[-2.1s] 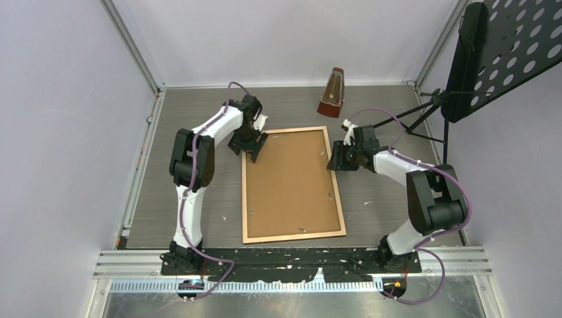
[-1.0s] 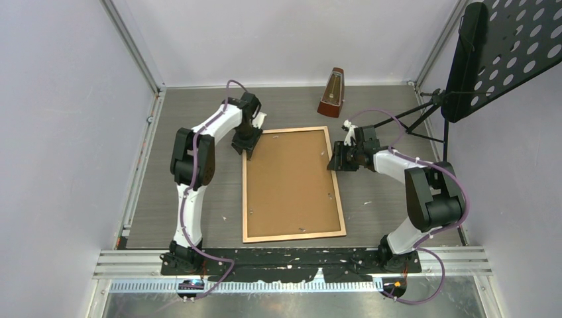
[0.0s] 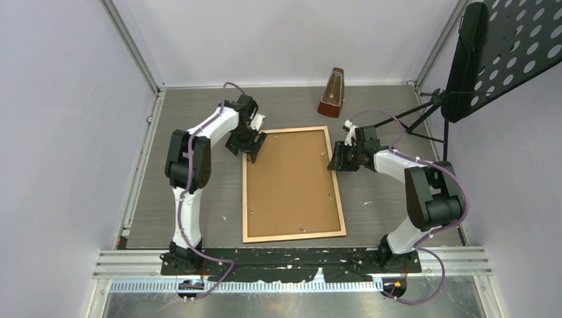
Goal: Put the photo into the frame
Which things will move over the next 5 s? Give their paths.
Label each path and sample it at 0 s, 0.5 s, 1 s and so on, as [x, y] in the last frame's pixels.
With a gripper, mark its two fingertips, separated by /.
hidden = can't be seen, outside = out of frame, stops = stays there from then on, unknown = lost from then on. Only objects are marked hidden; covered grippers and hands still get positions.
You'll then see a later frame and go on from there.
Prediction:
robot's left gripper: [238, 155]/[255, 161] [233, 176]/[251, 185] [240, 195]/[256, 207] [242, 197]/[257, 210] [241, 198]/[257, 212] [244, 193]/[260, 207] [245, 192]/[260, 206] [246, 194]/[257, 204] [247, 196]/[256, 203] [246, 194]/[257, 203] [240, 186]/[256, 195]

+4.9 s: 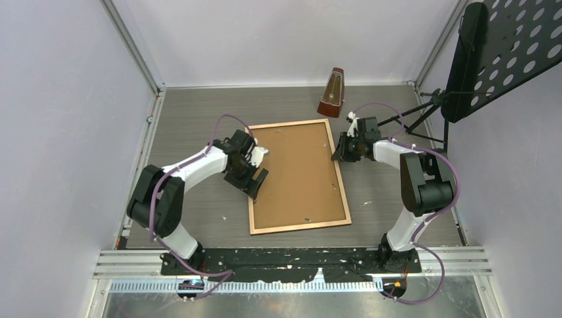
robot's left gripper: [240, 188]/[256, 197] [246, 178]/[259, 184] [249, 180]/[255, 182] stops

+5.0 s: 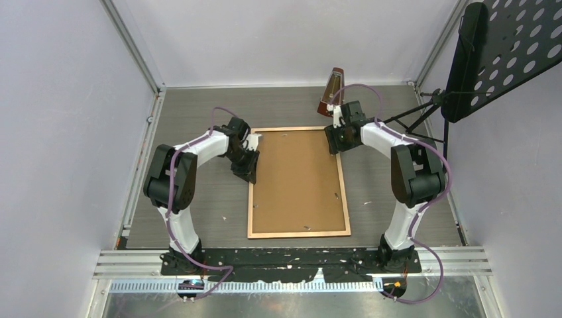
robot's right gripper: [330, 152]/[342, 149] [331, 154]/[341, 151] [334, 153]/[339, 151] [335, 153]/[339, 152] [335, 152]/[339, 151] [331, 148]/[342, 143] [337, 162]/[349, 155] [335, 189]/[347, 178] [333, 193]/[344, 182] stops

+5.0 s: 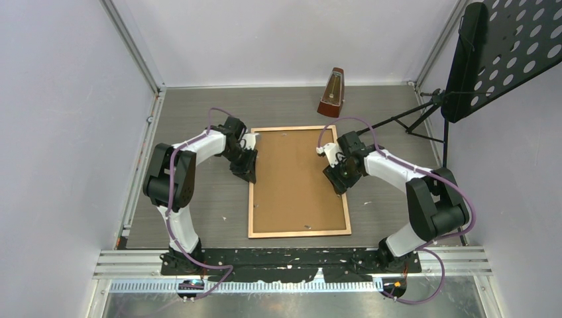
wooden picture frame: [296, 180] [296, 180] [296, 180] [296, 180] [296, 180] [296, 180] [296, 180] [298, 177] [299, 177] [298, 186] [297, 192]
robot's left gripper: [252, 181]/[255, 181] [252, 181]/[255, 181] [252, 181]/[255, 181] [252, 181]/[255, 181] [252, 181]/[255, 181] [251, 181]/[255, 181] [252, 181]/[255, 181] [243, 178]/[262, 180] [233, 165]/[253, 169] [231, 155]/[251, 162] [231, 165]/[248, 172]
robot's right gripper: [337, 192]/[344, 184] [339, 191]/[345, 184] [338, 193]/[345, 183] [338, 194]/[344, 182] [338, 194]/[345, 180] [336, 180]/[347, 171] [338, 179]/[344, 176] [337, 171]/[342, 169] [334, 158]/[337, 154] [320, 157]/[321, 153] [316, 159]/[316, 155]

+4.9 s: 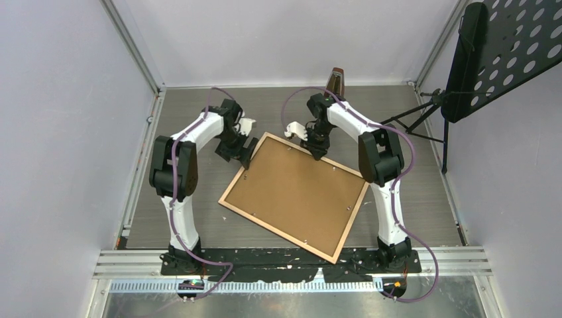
robot's left gripper: [231, 161]/[248, 168] [232, 173]/[248, 181] [233, 172]/[248, 179] [234, 172]/[246, 178] [236, 172]/[246, 177] [239, 174]/[245, 177] [234, 171]/[246, 177] [235, 172]/[244, 177] [236, 173]/[244, 178] stops

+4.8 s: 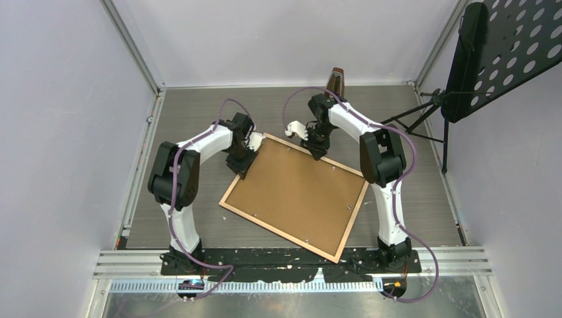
wooden picture frame: [297, 192] [297, 192] [297, 192] [297, 192] [297, 192] [297, 192] [297, 192] [297, 192] [297, 192] [291, 192] [282, 191]
robot's left gripper: [239, 175]/[243, 177] [239, 175]/[243, 177] [232, 169]/[243, 176] [234, 171]/[244, 178] [236, 173]/[242, 178] [236, 173]/[242, 178] [238, 175]/[242, 178] [239, 175]/[241, 177] [235, 169]/[245, 177] [225, 164]/[239, 169] [226, 168]/[241, 171]
robot's right gripper: [316, 159]/[316, 155] [316, 159]/[316, 155] [316, 159]/[316, 155] [316, 159]/[316, 155] [316, 159]/[316, 155] [316, 159]/[316, 155] [316, 159]/[316, 155] [316, 159]/[316, 155] [315, 159]/[316, 155] [308, 158]/[308, 154] [287, 152]/[286, 149]

